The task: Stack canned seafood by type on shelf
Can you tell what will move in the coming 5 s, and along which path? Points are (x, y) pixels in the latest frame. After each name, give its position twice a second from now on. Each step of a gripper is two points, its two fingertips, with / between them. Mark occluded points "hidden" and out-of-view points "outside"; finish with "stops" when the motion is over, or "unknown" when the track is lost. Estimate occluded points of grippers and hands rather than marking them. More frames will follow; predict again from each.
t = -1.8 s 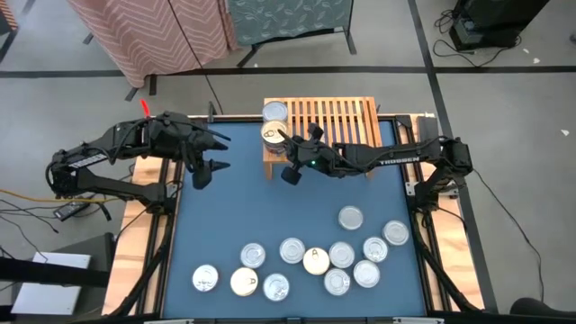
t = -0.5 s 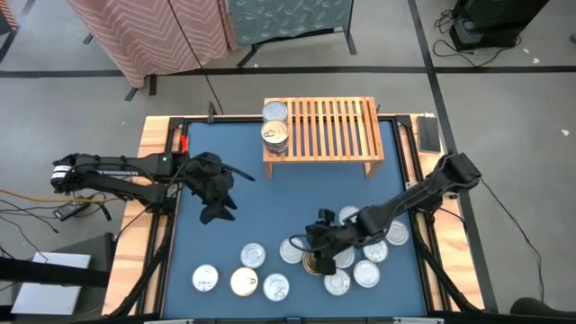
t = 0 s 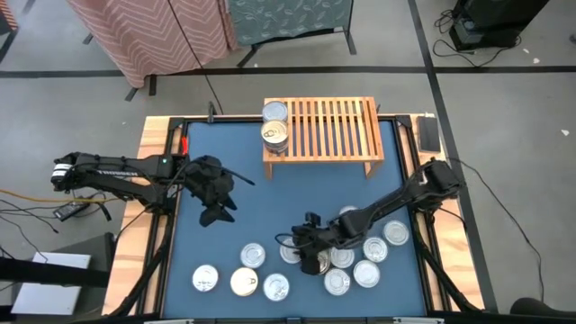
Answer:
silver can: (291, 251) (290, 225) (290, 221) (290, 221) (290, 221) (289, 221) (286, 217) (283, 207) stops
robot's left gripper: (236, 210)/(234, 221) (238, 204)/(237, 216) (249, 192)/(247, 207) (261, 205)/(260, 216) (258, 207)/(257, 219) (259, 205)/(258, 217) (257, 210)/(258, 218) (258, 186)/(264, 192) (263, 190)/(266, 201) (270, 200)/(271, 202) (275, 205)/(275, 205)
robot's right gripper: (294, 253)/(295, 240) (287, 222)/(292, 211) (280, 212)/(284, 201) (295, 217)/(300, 209) (295, 214)/(300, 207) (293, 212)/(298, 205) (288, 202)/(294, 197) (280, 192)/(286, 188) (276, 194)/(282, 189) (277, 194)/(282, 189) (283, 199)/(289, 194)

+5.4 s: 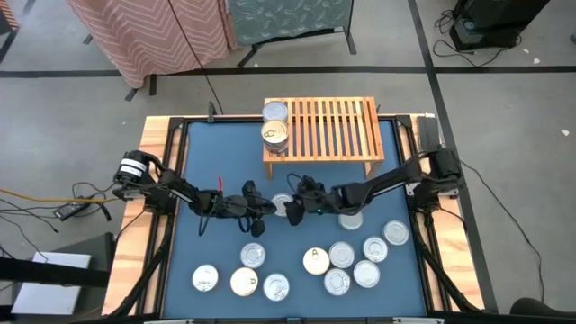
robot's left gripper: (274, 209)/(274, 209) (273, 209)/(273, 209) (272, 210)/(272, 210) (271, 210)/(271, 210) (271, 210)/(271, 210) (272, 213)/(273, 213) (270, 213)/(270, 213) (269, 214)/(269, 214) (275, 208)/(275, 208) (273, 196)/(273, 196) (273, 200)/(273, 200)
robot's right gripper: (283, 203)/(292, 196) (286, 201)/(296, 194) (285, 202)/(295, 196) (285, 203)/(295, 197) (281, 207)/(290, 202) (284, 206)/(284, 206) (280, 205)/(282, 204) (280, 204)/(287, 198) (283, 200)/(290, 194) (283, 196)/(290, 190) (283, 194)/(290, 189)

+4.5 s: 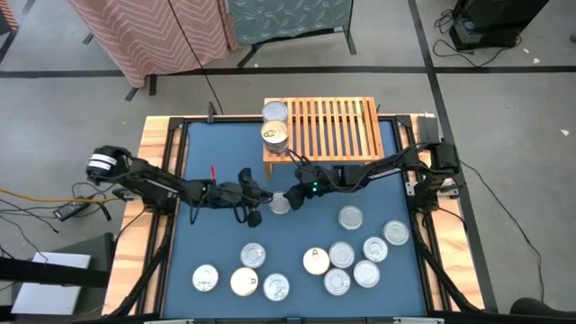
silver can: (279, 202) (278, 203) (277, 203) (277, 203) (277, 203) (276, 203) (279, 200) (285, 162) (285, 121) (279, 99) (289, 90)
robot's left gripper: (273, 196)/(273, 196) (273, 200)/(273, 200) (266, 205)/(266, 205) (267, 205)/(267, 205) (267, 204)/(267, 204) (267, 205)/(267, 205) (263, 188)/(263, 189) (259, 186)/(259, 186) (259, 164)/(259, 164) (256, 153)/(256, 153) (254, 147)/(254, 147)
robot's right gripper: (283, 196)/(290, 190) (283, 194)/(290, 189) (283, 197)/(290, 191) (281, 201)/(291, 195) (273, 209)/(283, 206) (277, 207)/(280, 206) (281, 204)/(285, 202) (284, 174)/(288, 169) (303, 102)/(306, 95) (280, 99)/(280, 92) (292, 85)/(293, 78)

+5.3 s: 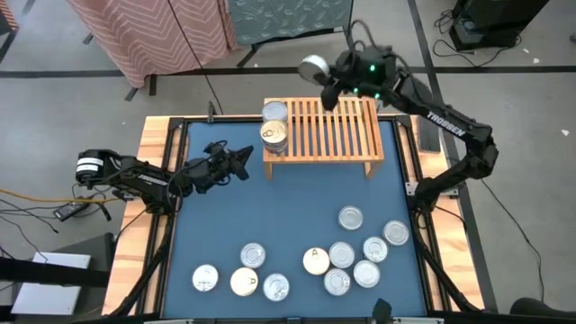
silver can: (314, 70) (296, 82) (280, 96) (277, 98) (274, 102) stops
robot's left gripper: (254, 147)/(254, 147) (242, 124)/(242, 124) (249, 103)/(249, 103) (262, 91)/(262, 91) stops
robot's right gripper: (312, 78)/(316, 73) (296, 85)/(299, 87) (281, 99)/(283, 100) (280, 98)/(282, 99) (275, 102)/(277, 103) (274, 105)/(277, 107) (274, 105)/(278, 106) (275, 109)/(278, 106) (275, 110)/(278, 106) (275, 114)/(277, 105) (276, 117)/(279, 107)

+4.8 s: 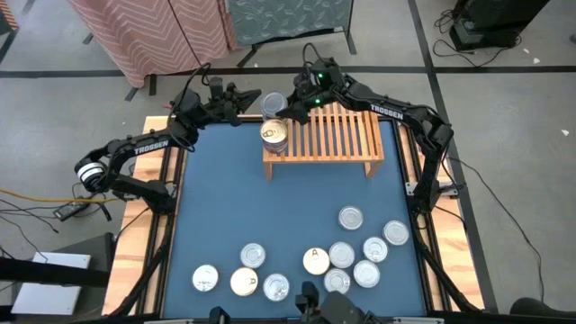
silver can: (350, 218) (350, 218) (350, 218) (350, 218) (350, 218) (350, 218) (350, 218) (350, 218) (350, 218) (320, 217) (320, 217)
robot's left gripper: (261, 91)/(261, 92) (262, 93)/(262, 93) (262, 94)/(262, 94) (262, 94)/(262, 94) (263, 96)/(263, 96) (252, 110)/(252, 110) (238, 137)/(238, 137) (239, 155)/(239, 155) (239, 156)/(239, 156) (239, 156)/(239, 156) (232, 175)/(232, 175)
robot's right gripper: (275, 115)/(277, 106) (277, 116)/(280, 105) (281, 117)/(284, 104) (284, 113)/(288, 99) (290, 111)/(295, 96) (316, 136)/(316, 124) (332, 198)/(332, 194) (352, 217)/(352, 217) (342, 219)/(342, 219) (302, 199)/(302, 199) (331, 211)/(331, 211)

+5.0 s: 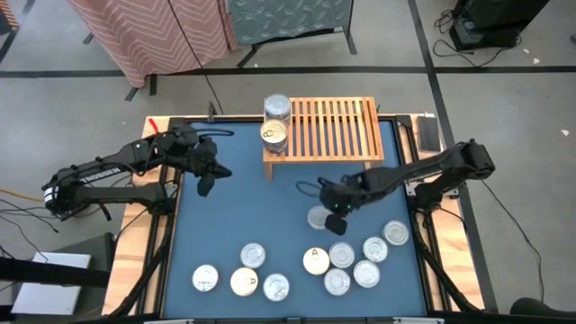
silver can: (320, 217) (311, 216) (299, 212) (296, 212) (292, 210) (282, 205) stops
robot's left gripper: (232, 175)/(232, 175) (234, 173)/(234, 173) (243, 173)/(243, 173) (267, 192)/(267, 192) (270, 196)/(270, 196) (269, 199)/(269, 200) (272, 201)/(272, 201) (275, 203)/(275, 203) (272, 205)/(272, 205) stops
robot's right gripper: (331, 211)/(331, 211) (328, 223)/(328, 223) (287, 202)/(287, 202) (300, 214)/(300, 214) (310, 219)/(310, 219) (292, 209)/(292, 209) (291, 202)/(291, 202) (290, 202)/(290, 202) (294, 207)/(295, 205) (289, 208)/(300, 204) (285, 204)/(296, 202)

